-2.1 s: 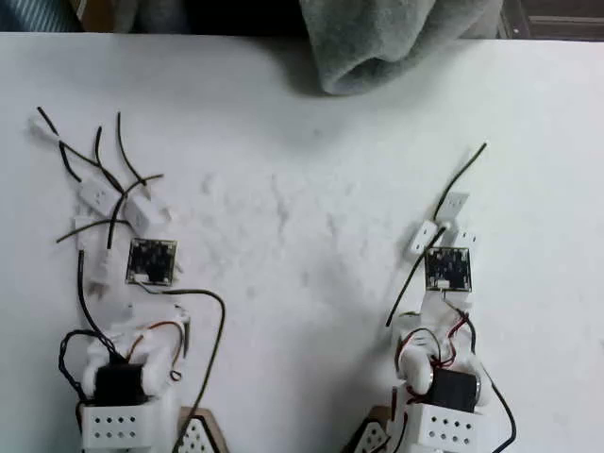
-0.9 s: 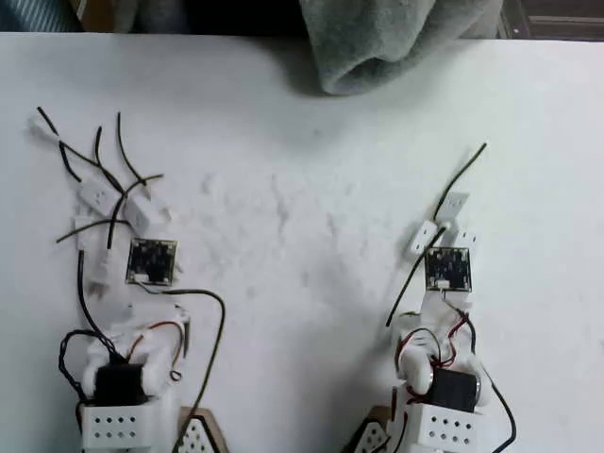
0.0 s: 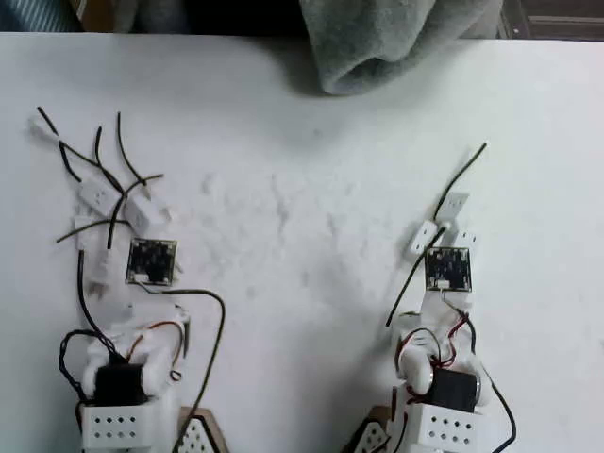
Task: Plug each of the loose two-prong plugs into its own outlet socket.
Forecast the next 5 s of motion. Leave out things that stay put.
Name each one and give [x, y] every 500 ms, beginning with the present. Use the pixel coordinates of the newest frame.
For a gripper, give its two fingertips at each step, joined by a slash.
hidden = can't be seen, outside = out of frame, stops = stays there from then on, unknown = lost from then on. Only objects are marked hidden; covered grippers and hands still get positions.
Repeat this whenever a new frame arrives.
white socket with black cord: [420, 245] [420, 245] [420, 245] [422, 244] [422, 244] [422, 244] [422, 244] [422, 244] [426, 244] [418, 218] [408, 184]
right gripper: [418, 316]/[440, 318] [418, 316]/[440, 318] [410, 315]/[433, 316] [375, 305]/[403, 302] [365, 273]/[398, 271] [398, 234]/[432, 233] [430, 195]/[466, 194] [430, 203]/[464, 206] [426, 227]/[452, 232] [414, 209]/[439, 212] [401, 179]/[426, 180]

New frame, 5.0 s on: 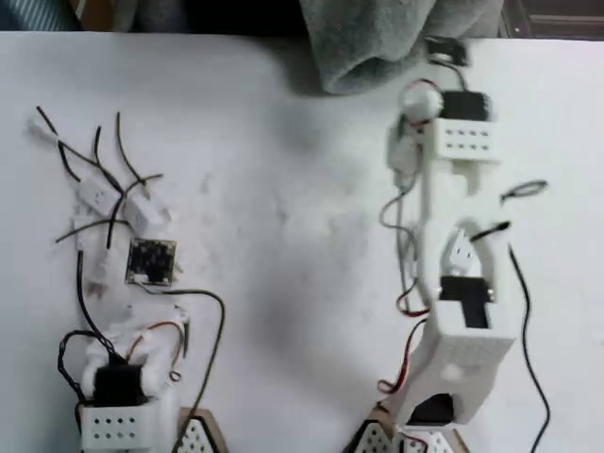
white socket with black cord: [408, 184] [312, 204] [289, 218] [271, 224] [255, 227] stops
left gripper: [137, 310]/[156, 310] [137, 310]/[156, 310] [137, 310]/[156, 310] [137, 310]/[156, 310] [137, 310]/[156, 310] [137, 310]/[156, 310] [135, 308]/[154, 308] [131, 305]/[152, 305] [77, 264]/[107, 262] [9, 186]/[47, 179] [2, 115]/[25, 117]
right gripper: [401, 179]/[426, 180] [301, 202]/[325, 193] [275, 210]/[302, 200] [263, 215]/[292, 203] [266, 202]/[295, 191] [310, 183]/[342, 175] [345, 209]/[377, 202] [362, 257]/[392, 252] [364, 269]/[394, 264] stops

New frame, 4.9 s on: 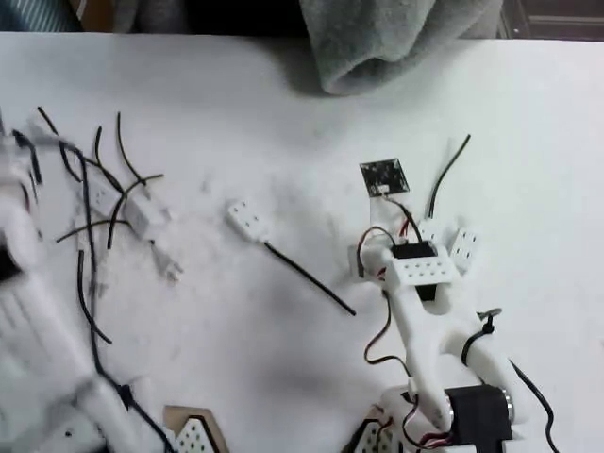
white two-prong plug with black cord: [48, 134] [48, 134] [48, 134] [49, 146] [49, 159] [36, 170] hidden [14, 225] [17, 226] stops
left gripper: [0, 111]/[21, 118] [11, 127]/[43, 111] [41, 157]/[70, 140] [47, 164]/[67, 151] [54, 171]/[64, 163] [35, 185]/[45, 178] [12, 222]/[21, 217] [6, 240]/[20, 240] [14, 236]/[38, 237] [17, 233]/[41, 235] [18, 233]/[35, 234]

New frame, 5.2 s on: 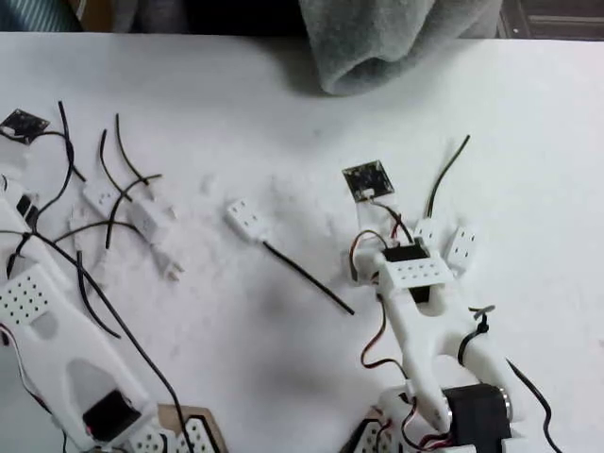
white two-prong plug with black cord: [19, 226] hidden hidden hidden hidden hidden hidden hidden [231, 335] stops
left gripper: [18, 232]/[32, 233] [22, 242]/[33, 244] [33, 257]/[43, 260] [92, 294]/[100, 299] [151, 330]/[157, 338] [163, 340]/[171, 351] [179, 334]/[187, 345] [200, 334]/[206, 344] [217, 336]/[222, 346] [219, 338]/[225, 348] [222, 341]/[227, 351]
right gripper: [357, 274]/[386, 267] [357, 274]/[386, 267] [357, 274]/[386, 267] [362, 272]/[392, 267] [368, 270]/[397, 266] stops

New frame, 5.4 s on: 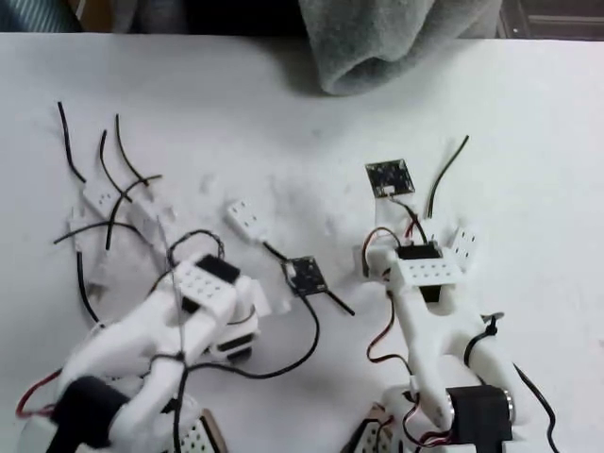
white two-prong plug with black cord: [231, 342] [238, 340] [239, 334] [236, 321] [262, 270] [279, 204] [269, 188] [260, 191] [259, 193] stops
left gripper: [224, 343]/[229, 353] [230, 340]/[236, 352] [229, 333]/[235, 344] [225, 318]/[231, 328] [252, 267]/[260, 276] [277, 187]/[297, 200] [264, 163]/[290, 174] [255, 171]/[282, 182] [254, 174]/[281, 184] stops
right gripper: [369, 270]/[398, 266] [369, 270]/[398, 266] [369, 270]/[398, 266] [369, 270]/[398, 266] [369, 270]/[398, 266] [369, 270]/[398, 266] [370, 261]/[400, 257] [367, 170]/[402, 166] [282, 222]/[300, 202] [235, 220]/[248, 199] [252, 189]/[265, 170]

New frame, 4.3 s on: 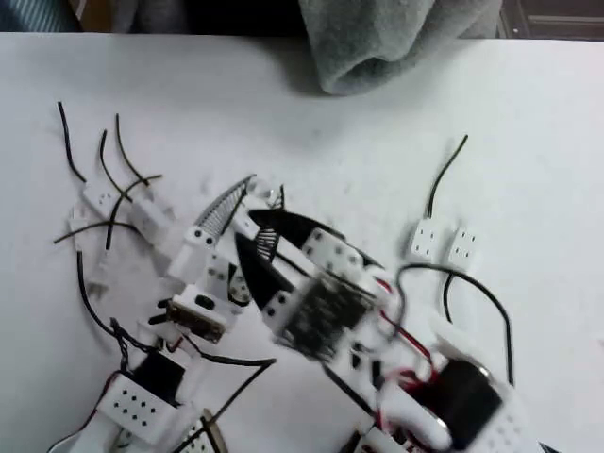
white two-prong plug with black cord: [259, 193] [256, 199] [261, 192] [262, 185] [263, 178] [266, 172] [269, 172] [269, 170] [258, 208] [213, 255] [185, 284]
left gripper: [255, 175]/[282, 185] [252, 176]/[280, 186] [254, 175]/[278, 182] [255, 175]/[276, 182] [257, 175]/[273, 182] [258, 176]/[271, 182] [258, 176]/[272, 182] [258, 176]/[271, 182] [249, 213]/[261, 219] [205, 262]/[216, 268] [172, 288]/[196, 300]
right gripper: [236, 233]/[249, 212] [233, 199]/[245, 179] [280, 173]/[293, 157] [280, 170]/[294, 154] [280, 168]/[294, 151] [286, 162]/[301, 146] [318, 150]/[341, 130] [349, 172]/[381, 161] [389, 207]/[422, 206] [389, 220]/[422, 219] [389, 229]/[421, 227]

